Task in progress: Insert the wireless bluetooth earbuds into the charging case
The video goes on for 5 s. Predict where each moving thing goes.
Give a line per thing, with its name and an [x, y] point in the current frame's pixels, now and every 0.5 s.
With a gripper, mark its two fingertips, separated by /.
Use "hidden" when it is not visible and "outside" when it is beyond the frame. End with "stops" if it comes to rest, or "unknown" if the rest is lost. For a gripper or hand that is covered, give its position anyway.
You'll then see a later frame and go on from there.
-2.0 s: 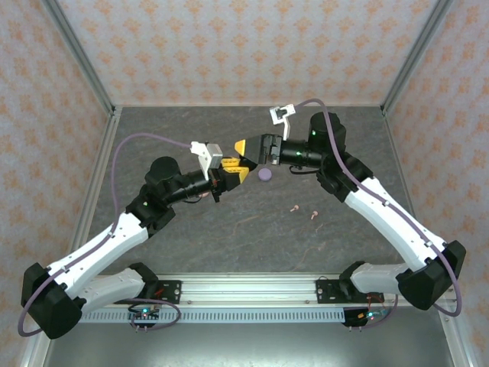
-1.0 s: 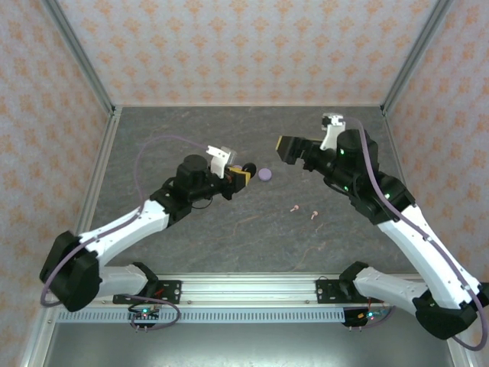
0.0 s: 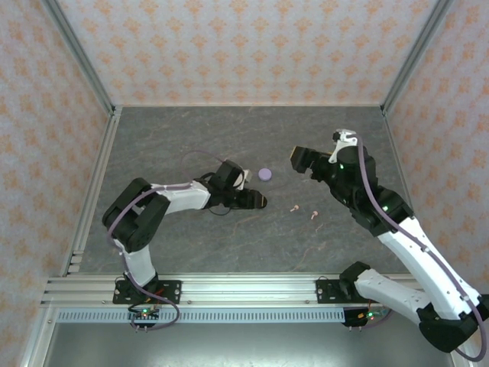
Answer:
pink round earbud case: hidden hidden [202, 191] [202, 191] [202, 191] hidden hidden [240, 175] stops
robot's left gripper: [249, 203]/[261, 202] [201, 166]/[222, 163] [151, 172]/[173, 161] [141, 186]/[162, 173] [143, 188]/[164, 175] [150, 187]/[170, 175] [178, 168]/[192, 163] [213, 171]/[224, 177] [238, 176]/[243, 180] [240, 178]/[242, 179] [239, 173]/[241, 175]
robot's right gripper: [299, 149]/[327, 154] [248, 166]/[274, 165] [204, 181]/[230, 178] [192, 185]/[212, 182] [198, 192]/[213, 188] [210, 196]/[222, 191] [218, 177]/[230, 169] [237, 182]/[245, 167] [236, 184]/[243, 169] [236, 184]/[244, 167] [251, 186]/[270, 158]

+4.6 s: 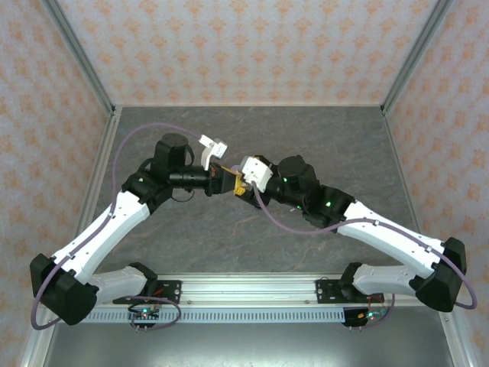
pink round earbud case: [241, 176] [243, 174] [245, 172] [244, 173] [243, 176] [242, 181] [241, 184] [241, 185] stops
robot's left gripper: [241, 178]/[242, 180] [241, 173]/[243, 176] [244, 174]/[246, 177] [243, 173]/[245, 177] [241, 177]/[243, 181] [241, 181]/[242, 185] [240, 183]/[242, 188] [241, 186]/[242, 190] [241, 181]/[244, 195] [242, 184]/[245, 195] [243, 189]/[244, 195]
robot's right gripper: [237, 185]/[247, 164] [253, 183]/[272, 157] [250, 173]/[266, 156] [251, 164]/[269, 148] [257, 167]/[275, 151] [254, 187]/[260, 172] [246, 194]/[248, 183] [247, 190]/[247, 186] stops

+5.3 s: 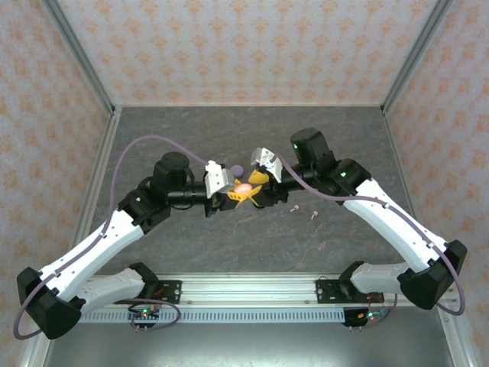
robot's right gripper: [248, 195]/[250, 182] [252, 194]/[256, 174] [255, 196]/[259, 176] [248, 193]/[252, 175] [249, 187]/[254, 169] [249, 181]/[256, 163] [284, 166]/[306, 161] [308, 196]/[322, 201] [311, 209]/[320, 212] stops

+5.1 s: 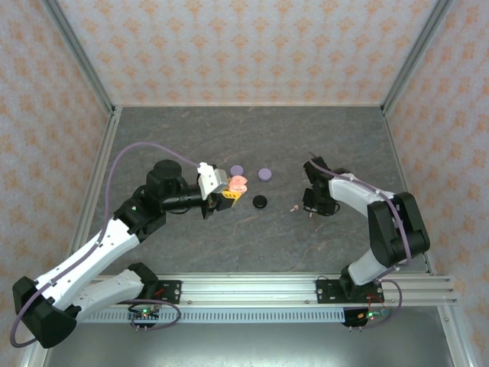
pink round earbud case: [238, 185] [243, 175] [247, 170] [246, 169] [245, 168] [245, 169] [243, 167] [239, 169] [235, 171] stops
pink earbud: [312, 213] hidden hidden hidden hidden hidden [245, 169] [241, 170] [238, 172] stops
robot's left gripper: [239, 188]/[240, 193] [245, 178]/[247, 183] [249, 173]/[251, 177] [248, 171]/[251, 176] [248, 171]/[251, 175] [249, 171]/[251, 175] [245, 170]/[248, 175] [236, 172]/[239, 176] stops
robot's right gripper: [312, 209]/[316, 211] [300, 172]/[304, 173] [268, 159]/[272, 159] [252, 159]/[256, 159] [251, 160]/[255, 160] [250, 165]/[255, 165] [274, 151]/[290, 153] [298, 201]/[311, 205] [294, 204]/[303, 207] [293, 206]/[300, 208] [296, 206]/[299, 208]

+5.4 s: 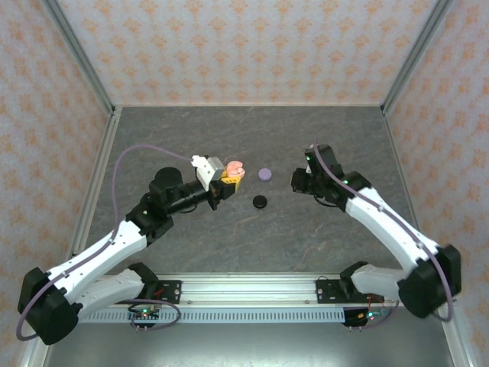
pink round earbud case: [235, 171] [246, 173] [253, 175] [253, 174] [253, 174] [253, 174] [253, 174] [252, 171] [251, 170] [250, 172] [246, 173]
pink earbud: [238, 172] [248, 175] [254, 177] hidden hidden hidden hidden hidden hidden hidden hidden
robot's left gripper: [237, 173]/[240, 177] [251, 176]/[253, 180] [256, 178]/[258, 182] [256, 177]/[258, 182] [257, 178]/[259, 182] [257, 178]/[259, 182] [257, 178]/[259, 182] [258, 175]/[260, 179] [258, 172]/[260, 177] [258, 173]/[260, 177] [252, 172]/[254, 176]
robot's right gripper: [296, 180]/[299, 180] [274, 159]/[278, 158] [258, 165]/[262, 162] [253, 167]/[257, 165] [254, 168]/[257, 166] [254, 170]/[258, 167] [250, 174]/[258, 168] [261, 158]/[278, 151] [244, 171]/[258, 166] [248, 170]/[259, 163] [272, 159]/[293, 157]

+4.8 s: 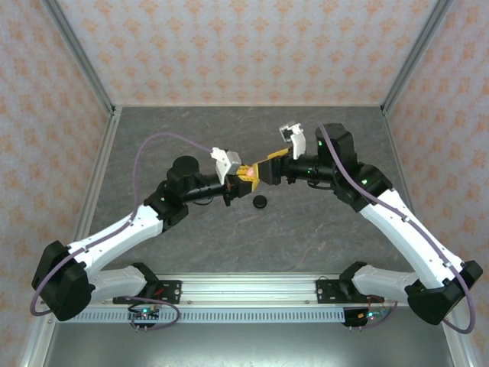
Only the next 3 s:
pink round earbud case: [250, 173] [242, 174] hidden [237, 198] stops
robot's left gripper: [256, 173]/[258, 178] [238, 179]/[242, 180] [236, 194]/[240, 194] [232, 197]/[242, 196] [198, 167]/[219, 166] [155, 170]/[181, 168] [150, 173]/[176, 171]
robot's right gripper: [255, 166]/[269, 158] [295, 164]/[317, 169] [299, 168]/[321, 174] [302, 170]/[325, 177] [323, 158]/[350, 168] [335, 170]/[362, 177] [327, 172]/[352, 176]

